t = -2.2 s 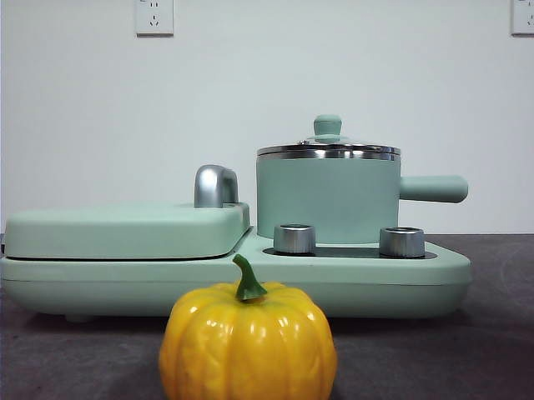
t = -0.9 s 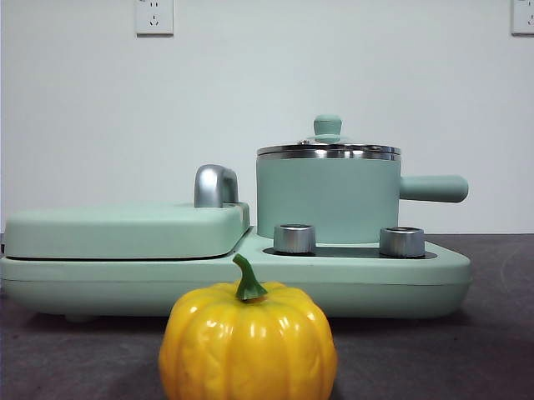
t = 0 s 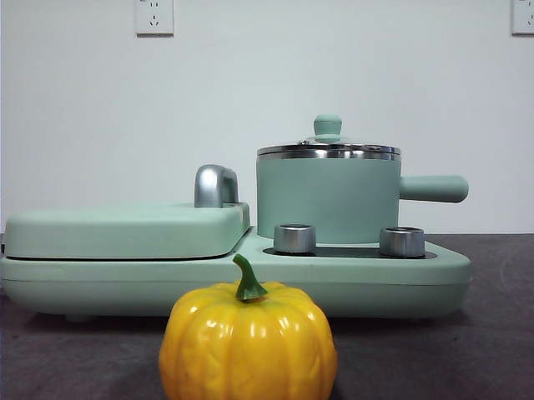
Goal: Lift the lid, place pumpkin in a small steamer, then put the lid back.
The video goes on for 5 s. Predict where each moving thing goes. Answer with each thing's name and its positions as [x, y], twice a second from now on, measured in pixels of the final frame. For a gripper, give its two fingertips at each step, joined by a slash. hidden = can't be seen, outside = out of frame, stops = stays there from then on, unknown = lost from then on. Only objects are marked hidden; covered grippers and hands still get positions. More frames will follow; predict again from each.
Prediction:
left gripper: outside outside [21, 15]/[25, 6] [75, 28]/[81, 20] [115, 46]/[123, 38] [116, 47]/[139, 33] [143, 37]/[169, 22] [189, 38]/[216, 23] [251, 71]/[283, 55] [284, 99]/[319, 84] [301, 111]/[336, 98]
right gripper: outside outside outside [479, 6]/[486, 12] [445, 17]/[452, 24] [435, 14]/[456, 26] [430, 12]/[456, 26] stops

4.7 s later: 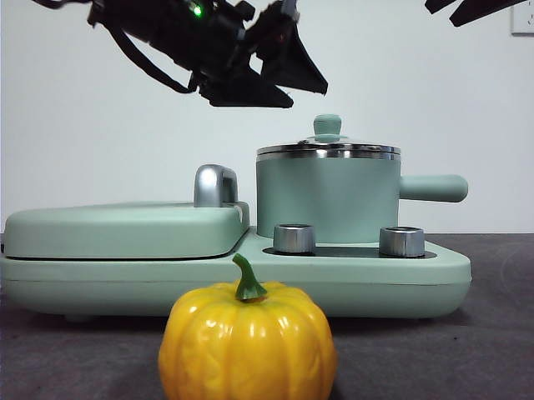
glass lid with green knob: [329, 143] [329, 143] [329, 143] [329, 143] [329, 143] [329, 136] [319, 100] [245, 85] [187, 88] [130, 83] [87, 67]
left gripper: [290, 105]/[325, 91] [305, 114]/[340, 102] [313, 131]/[352, 124] [319, 134]/[349, 130] [325, 133]/[346, 130] [326, 127]/[344, 123] [315, 87]/[334, 82] [240, 65]/[263, 59] [188, 69]/[210, 63] [137, 66]/[159, 61] [98, 52]/[120, 47]
right gripper: [427, 9]/[453, 23] [427, 9]/[453, 23] [427, 9]/[453, 23] [427, 9]/[453, 23] [427, 9]/[453, 23] [427, 9]/[453, 23] [427, 9]/[453, 23] [427, 9]/[453, 23] [424, 9]/[449, 24] [404, 16]/[427, 33] [333, 55]/[354, 76]

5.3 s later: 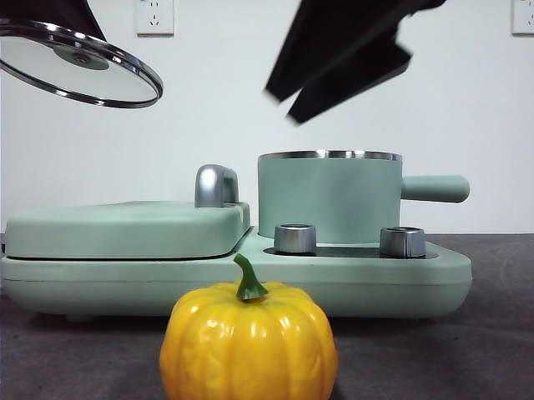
yellow toy pumpkin: [248, 345] [248, 345] [247, 347] [275, 344] [371, 248] [417, 134] [404, 53] [348, 98] [332, 171] hidden hidden
right gripper: [272, 96]/[293, 120] [239, 242]/[269, 233] [244, 340]/[274, 308] [276, 345]/[308, 313] [359, 218]/[407, 214] [394, 93]/[456, 105] [377, 22]/[445, 32] [325, 79]/[375, 82] [305, 158]/[349, 157] [299, 196]/[341, 196] [292, 195]/[339, 198]

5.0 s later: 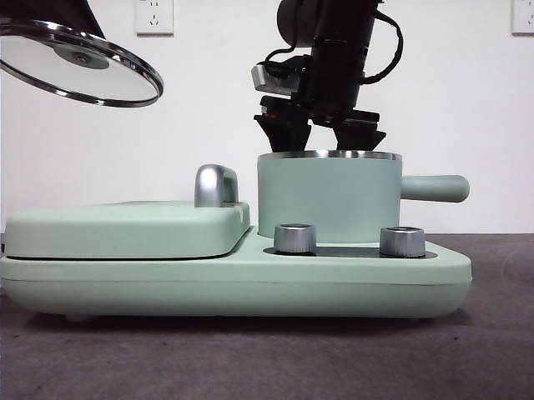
glass lid with green knob: [73, 61] [73, 61] [98, 55] [156, 54] [234, 75] [292, 100] [319, 117] [324, 133] [328, 140] stops
left gripper: [83, 47]/[106, 42] [83, 47]/[106, 42] [106, 39]/[128, 33] [159, 36]/[181, 30] [233, 59]/[254, 53] [288, 87]/[308, 81] [315, 105]/[334, 101] [321, 123]/[339, 119] [325, 131]/[344, 128] [326, 133]/[345, 130] [283, 122]/[307, 113]
right gripper: [292, 195]/[339, 198] [291, 81]/[337, 88] [363, 37]/[414, 48] [424, 12]/[475, 27] [448, 0]/[492, 21] [473, 0]/[515, 28] [480, 0]/[522, 33] [480, 0]/[522, 33] [481, 0]/[523, 33] [482, 0]/[524, 34] [470, 0]/[515, 35]

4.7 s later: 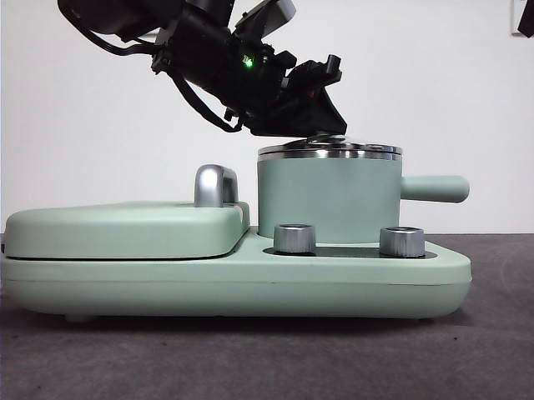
left gripper: [326, 133]/[345, 130] [255, 115]/[282, 102] [173, 94]/[206, 75] [96, 74]/[130, 52] [77, 61]/[98, 46] [83, 56]/[89, 48] [53, 35]/[60, 28] outside outside outside outside
right gripper: [482, 0]/[524, 34] [463, 0]/[509, 35] [430, 23]/[480, 52] [395, 62]/[446, 82] [402, 63]/[430, 75] [400, 41]/[406, 47] [385, 15]/[391, 20] [380, 1]/[386, 6] stops

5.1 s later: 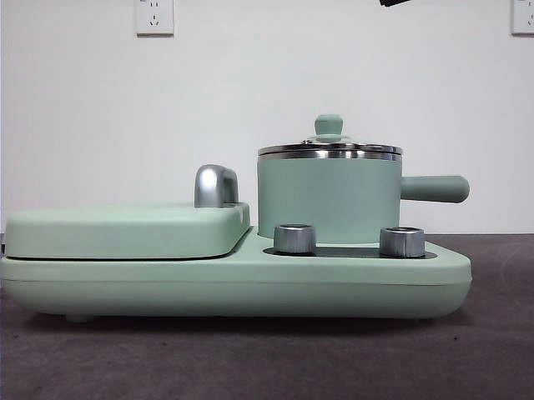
right gripper: [380, 1]/[385, 6] [381, 1]/[386, 6] [424, 4]/[430, 10] outside outside outside outside outside outside outside outside

